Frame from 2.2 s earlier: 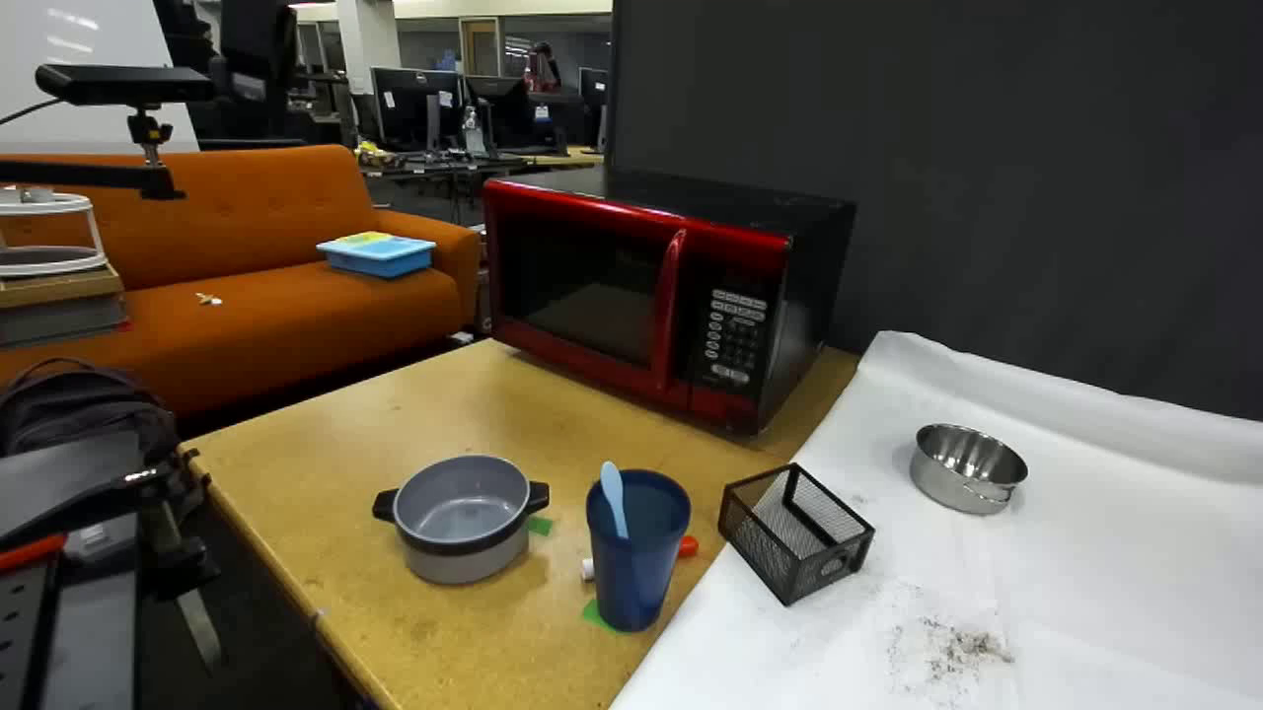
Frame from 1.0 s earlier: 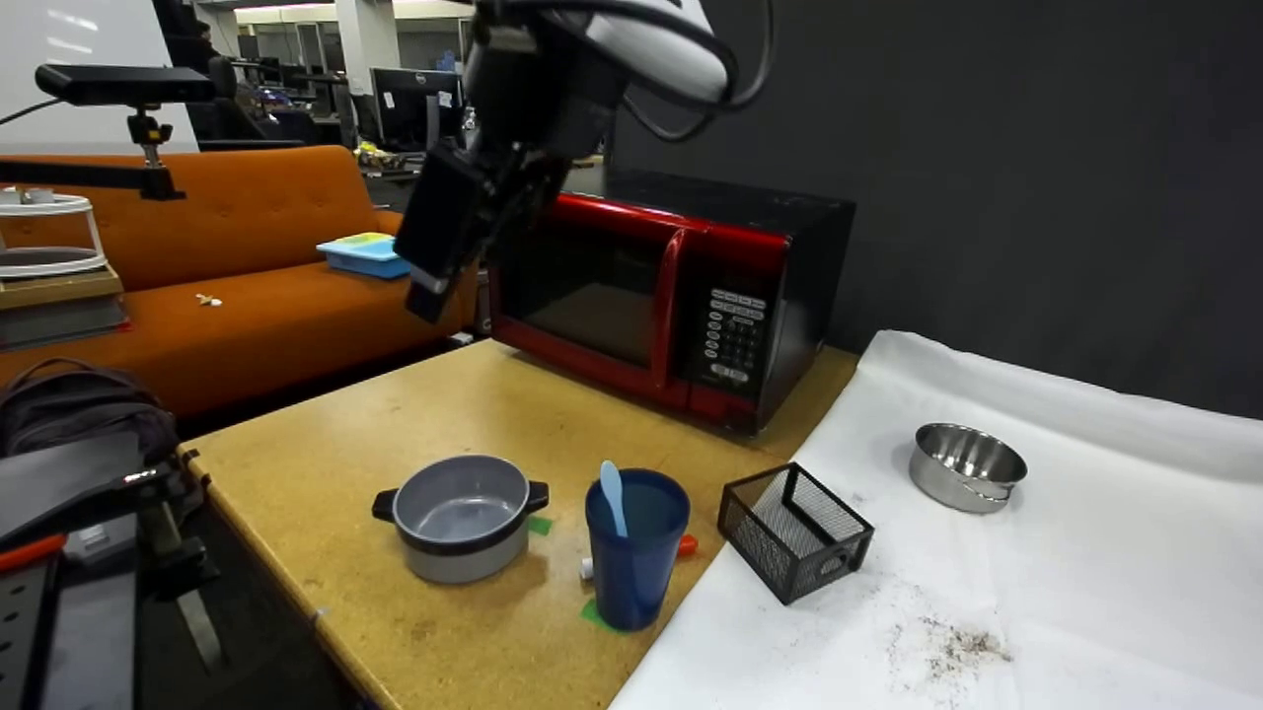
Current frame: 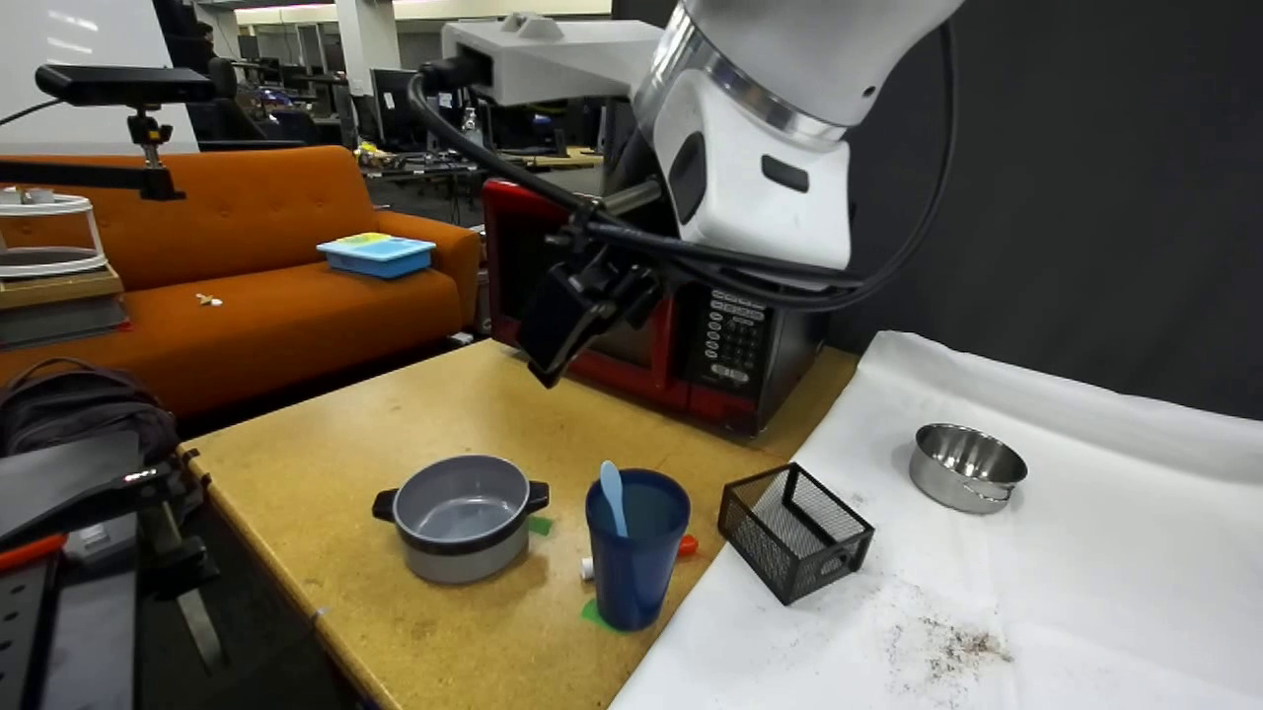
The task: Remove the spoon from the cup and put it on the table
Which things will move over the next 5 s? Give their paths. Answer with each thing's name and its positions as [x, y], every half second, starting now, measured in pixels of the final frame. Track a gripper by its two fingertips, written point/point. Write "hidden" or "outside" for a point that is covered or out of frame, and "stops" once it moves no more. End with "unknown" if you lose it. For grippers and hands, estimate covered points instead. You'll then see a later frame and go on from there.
gripper: [547, 375]/[625, 322] [609, 411]/[686, 360] [602, 433]/[681, 389] [639, 472]/[691, 446] [630, 495]/[671, 475] [601, 489]/[635, 474] [574, 488]/[607, 474] [599, 484]/[610, 479] [632, 472]/[634, 472] [605, 473]/[649, 456] [580, 475]/[621, 461]

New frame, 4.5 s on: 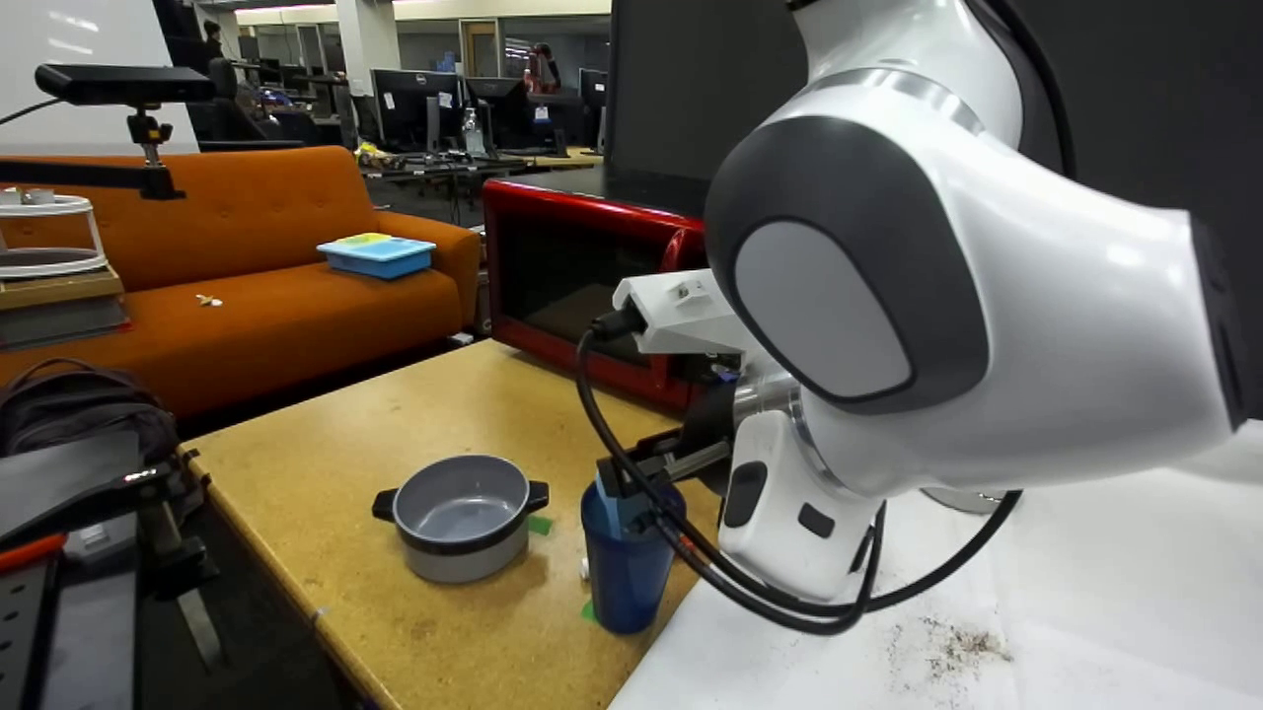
gripper: [608, 472]/[649, 457] [582, 475]/[623, 461] [552, 474]/[625, 450] [563, 466]/[602, 453] [580, 458]/[581, 458] [560, 460]/[593, 449] [522, 485]/[594, 455] [508, 473]/[583, 438] [537, 478]/[616, 435] [537, 491]/[611, 448] [555, 480]/[592, 459]

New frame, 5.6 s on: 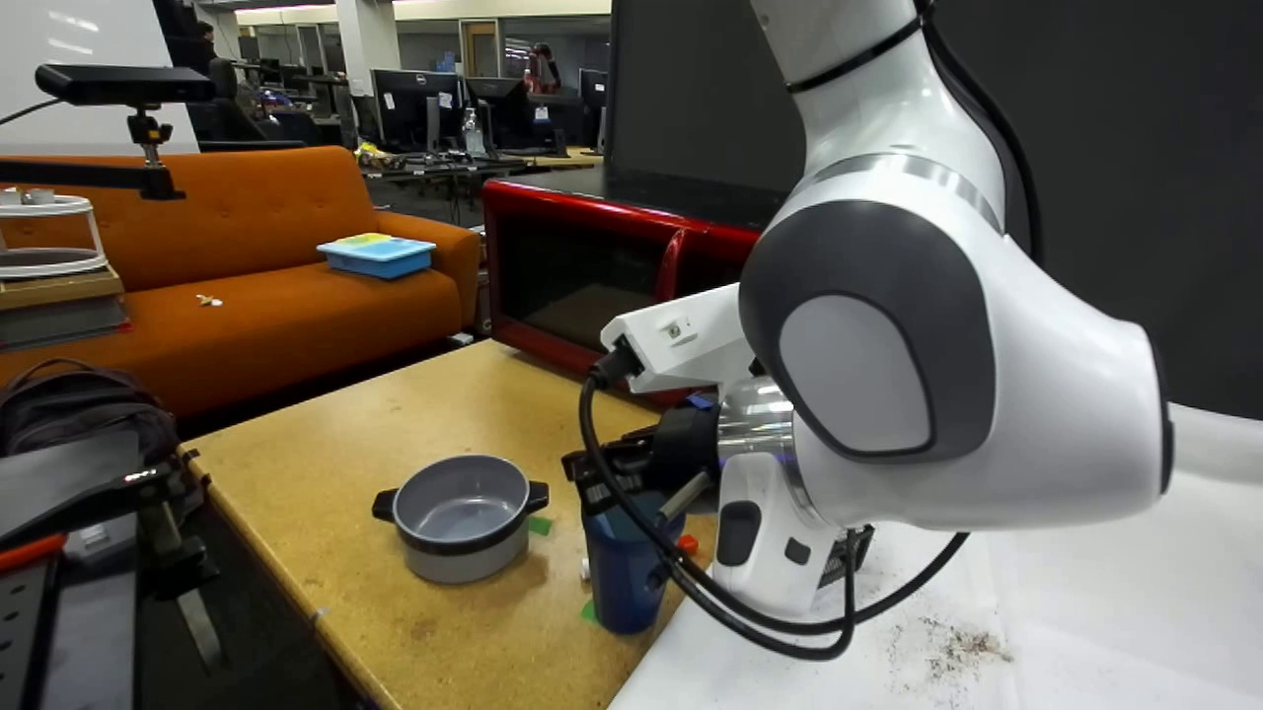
light blue spoon: [620, 544] [612, 546] [605, 546] [609, 550] [618, 556] [630, 555] [656, 516] [692, 438] [701, 409] [710, 385] [736, 417]
red and white marker: [639, 558] [636, 550] [627, 534] hidden hidden hidden [625, 529] stops
gripper: [571, 467]/[572, 466] [560, 476]/[585, 462] [544, 491]/[604, 458] [558, 486]/[591, 468] [581, 485]/[586, 482] [592, 485]/[595, 483] [632, 440]/[636, 438] [661, 343]/[665, 342] [633, 302]/[636, 301] [658, 332]/[660, 330] [713, 366]/[715, 363]

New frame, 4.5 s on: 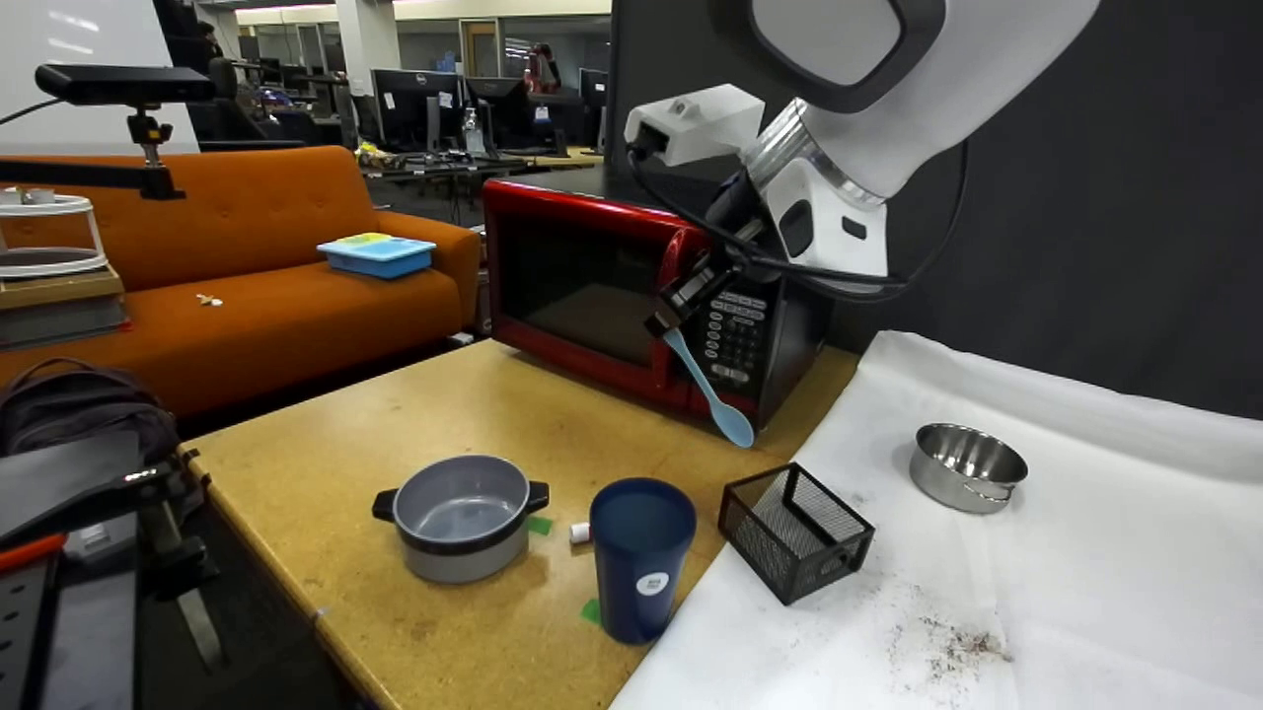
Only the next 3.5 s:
light blue spoon: [708, 383] [734, 415] [711, 435] [646, 453] [629, 478] stops
gripper: [653, 330]/[655, 328] [714, 362]/[716, 360] [652, 389]/[654, 387] [586, 421]/[588, 418] [577, 452]/[579, 450] [564, 472]/[579, 448] [529, 479]/[568, 440] [657, 388]/[699, 346]

